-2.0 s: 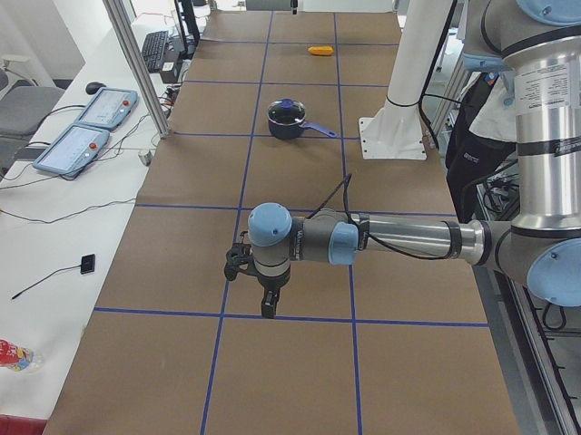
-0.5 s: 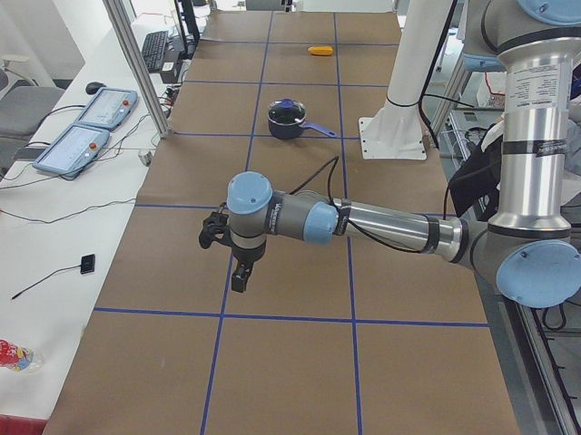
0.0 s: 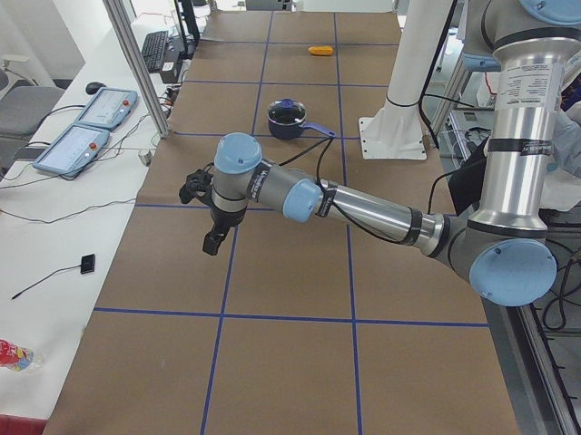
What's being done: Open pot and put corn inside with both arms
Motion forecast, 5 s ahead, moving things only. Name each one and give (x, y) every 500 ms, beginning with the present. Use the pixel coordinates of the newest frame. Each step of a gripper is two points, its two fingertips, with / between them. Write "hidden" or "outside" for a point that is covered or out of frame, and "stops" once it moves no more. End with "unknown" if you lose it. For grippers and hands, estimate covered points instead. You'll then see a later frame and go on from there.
glass lid with blue knob: (286, 111) (286, 111) (286, 111) (286, 111) (286, 111) (286, 111) (286, 110) (286, 110) (287, 109) (288, 109) (289, 144)
robot's left gripper: (213, 252)/(231, 226) (209, 203)/(226, 181) (232, 157)/(241, 138) (266, 127)/(270, 111) (283, 108)/(284, 95) (288, 107)/(289, 95) (287, 110)/(287, 98) (286, 111)/(286, 100) (286, 107)/(286, 98) (287, 109)/(289, 99) (283, 139)/(290, 129)

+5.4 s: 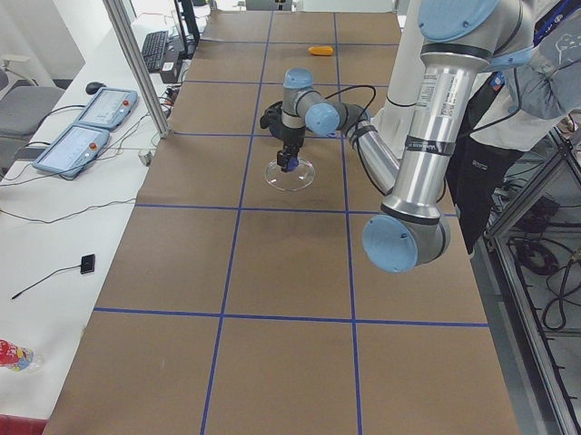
glass lid with blue knob: (290, 173) (285, 191) (280, 209) (277, 223) stops
yellow corn cob: (320, 51) (320, 51) (320, 51) (320, 51) (320, 51) (320, 51) (320, 51) (320, 51) (320, 51) (320, 51) (309, 58)
robot's left gripper: (284, 171)/(293, 161) (282, 200)/(291, 189) (276, 218)/(285, 206) (270, 223)/(280, 211) (268, 224)/(279, 209) (246, 226)/(260, 207) (218, 269)/(235, 244) (219, 303)/(230, 269) stops
robot's right gripper: (280, 11)/(276, 4) (279, 11)/(276, 4) (279, 12)/(276, 5) (279, 12)/(276, 5) (279, 13)/(276, 6) (278, 13)/(276, 6) (282, 20)/(281, 14) (297, 35)/(296, 28) (313, 44)/(312, 37) (315, 55)/(315, 47) (316, 57)/(316, 53)

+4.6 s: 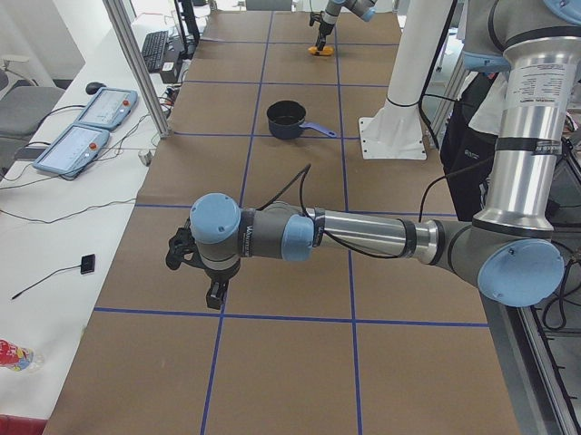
yellow corn cob: (320, 51) (306, 60) (291, 69) (277, 78) (279, 93) (282, 107) (284, 121) stops
robot's left gripper: (220, 300)/(231, 267) (219, 300)/(230, 266) (220, 301)/(231, 267) (221, 303)/(231, 270) (222, 306)/(232, 272) (222, 308)/(232, 274) (223, 309)/(232, 275) (226, 313)/(235, 278) (238, 328)/(242, 292) (254, 336)/(257, 301) (254, 323)/(259, 289)
robot's right gripper: (316, 57)/(316, 49) (315, 58)/(315, 54) (299, 66)/(299, 63) (271, 82)/(272, 79) (263, 90)/(266, 86) (273, 111)/(276, 106) (274, 117)/(279, 108) (264, 99)/(271, 87) (252, 65)/(254, 53) (256, 32)/(254, 21) (279, 11)/(278, 2)

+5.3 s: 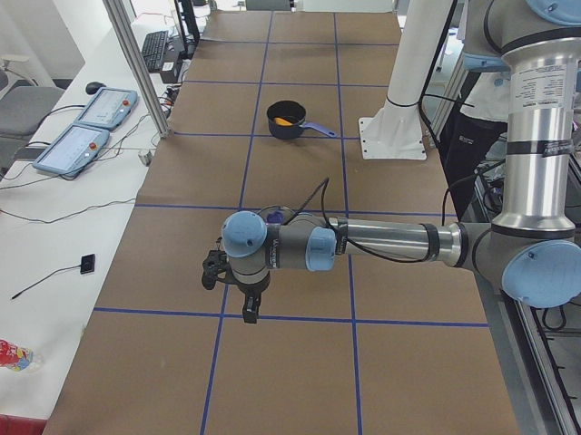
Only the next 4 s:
robot's left gripper: (254, 316)/(260, 283) (256, 316)/(262, 283) (260, 319)/(266, 286) (263, 321)/(268, 288) stops

